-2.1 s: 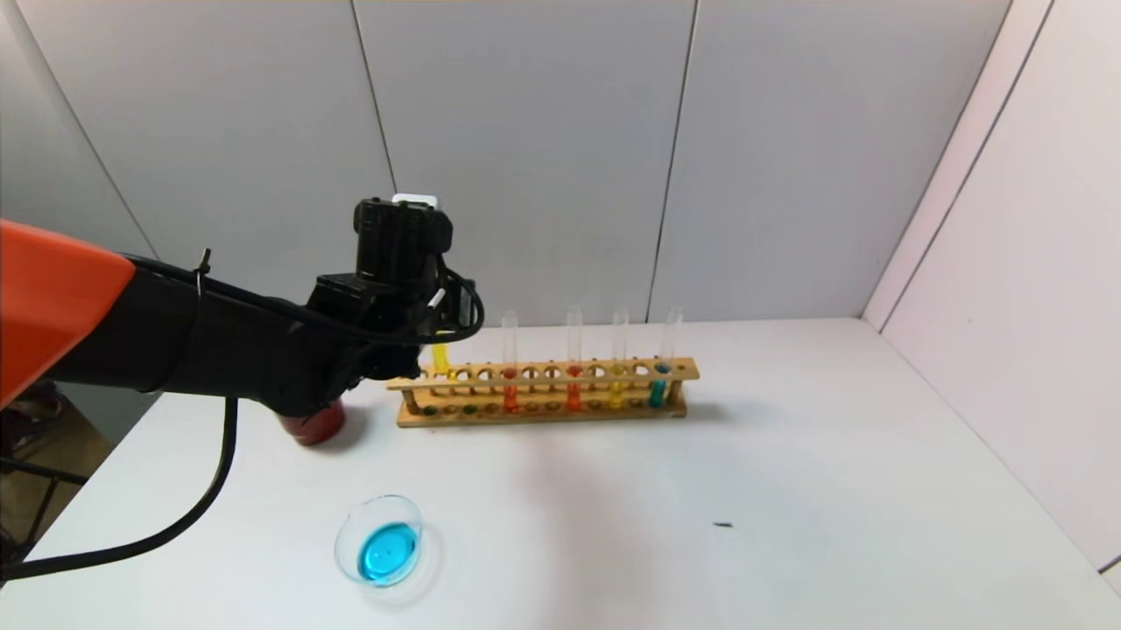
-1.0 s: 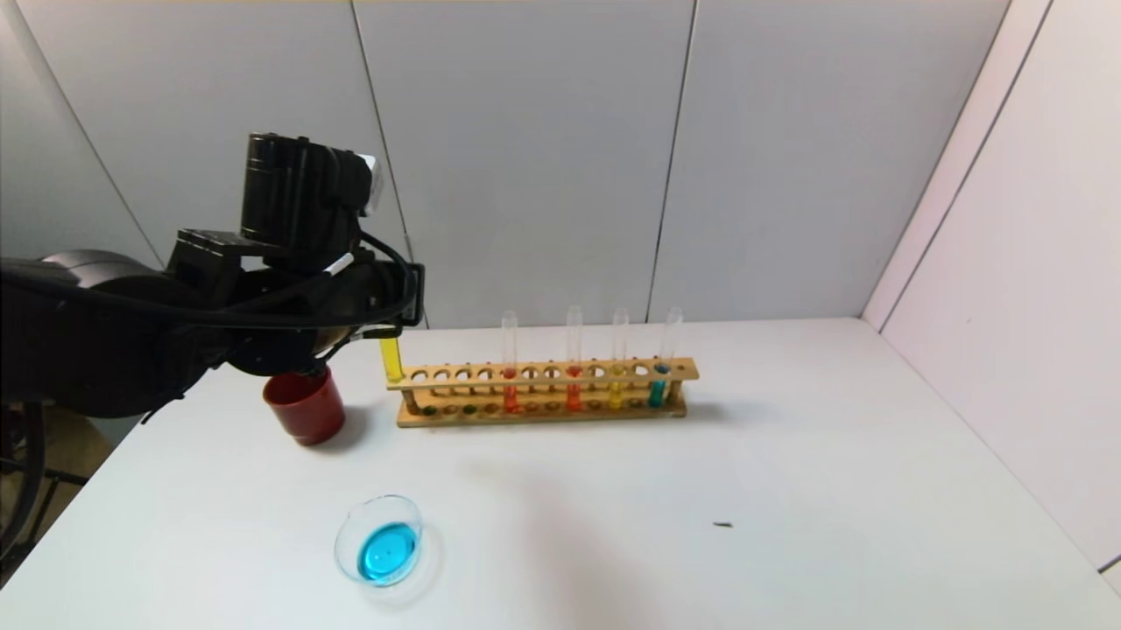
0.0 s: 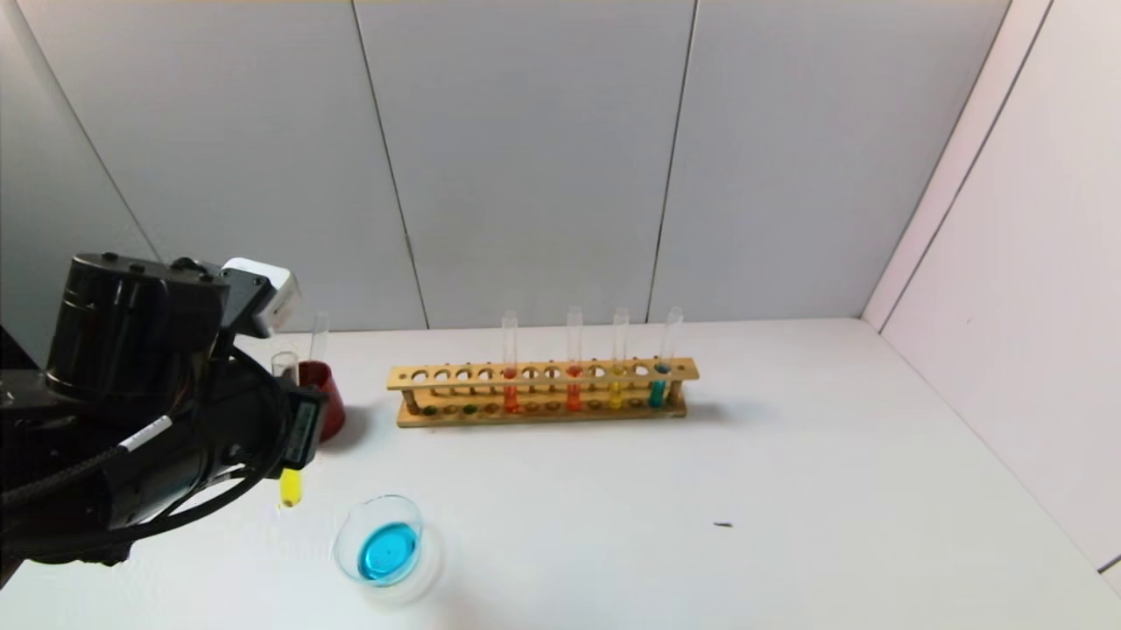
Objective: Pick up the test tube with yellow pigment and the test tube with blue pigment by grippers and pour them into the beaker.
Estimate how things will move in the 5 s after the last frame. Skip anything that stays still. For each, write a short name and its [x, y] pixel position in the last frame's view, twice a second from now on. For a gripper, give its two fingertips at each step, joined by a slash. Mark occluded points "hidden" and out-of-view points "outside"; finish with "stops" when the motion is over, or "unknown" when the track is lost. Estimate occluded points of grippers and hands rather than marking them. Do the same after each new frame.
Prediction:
test tube with yellow pigment: [287, 430] [266, 473] [244, 513] hidden [214, 553] [238, 557] [254, 558] [261, 557] [259, 553] [254, 549] [254, 542]
robot's left gripper: [293, 393]/[309, 397] [279, 448]/[293, 456] [279, 473]/[290, 484] [259, 503]/[267, 517] [253, 517]/[259, 533] [284, 530]/[288, 545] [301, 531]/[303, 547] [306, 538]/[306, 555] [302, 539]/[302, 556] [300, 537]/[299, 554] [308, 525]/[306, 542]

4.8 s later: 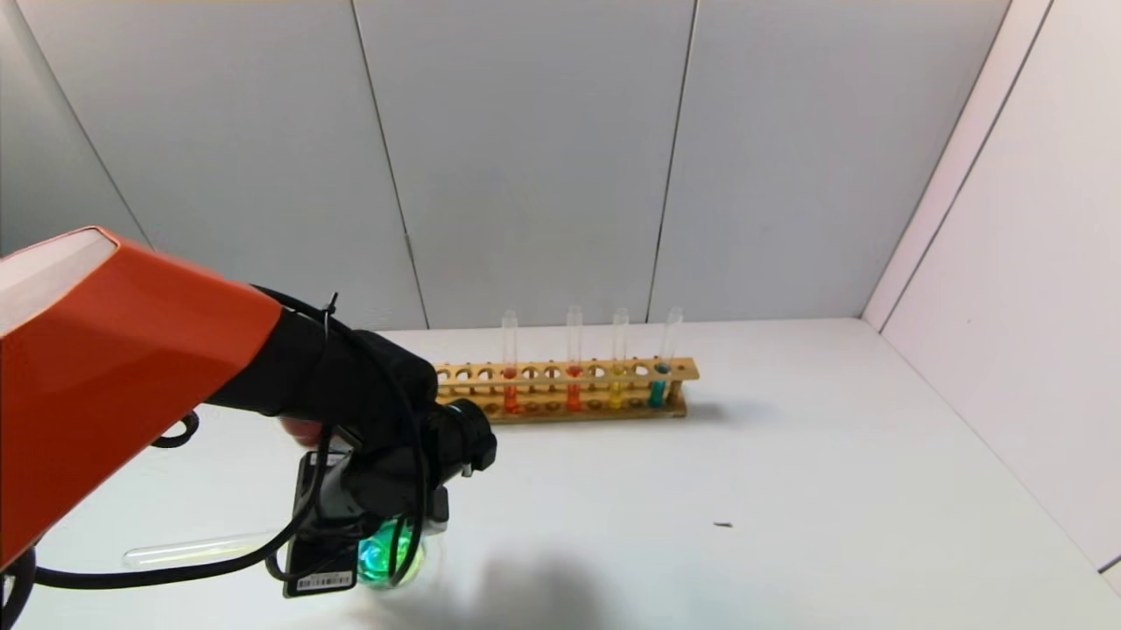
test tube with yellow pigment: [250, 546] [260, 535] [270, 525] [259, 532] [266, 550] [277, 539] [278, 471] [274, 367] [276, 336] [282, 346] [289, 356]
robot's left gripper: [304, 530]/[303, 547] [309, 515]/[305, 532] [313, 522]/[308, 539] [299, 525]/[294, 543] [325, 544]/[327, 561] [334, 494]/[341, 508] [314, 416]/[326, 425] [294, 310]/[308, 315] [266, 274]/[280, 277] [276, 295]/[289, 297] [286, 316]/[299, 317]

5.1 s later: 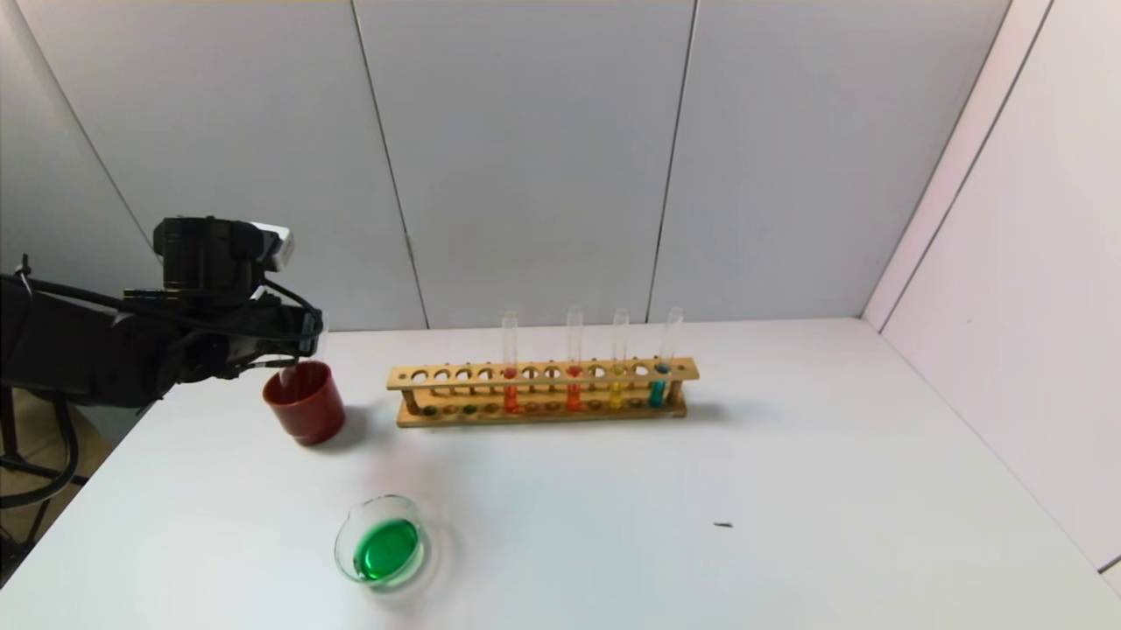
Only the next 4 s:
test tube with yellow pigment: [291, 359] [306, 366] [319, 373] stops
robot's left gripper: [289, 323]/[302, 324] [284, 340]/[320, 344] [207, 298]/[298, 307] [37, 287]/[175, 293] outside outside outside outside outside

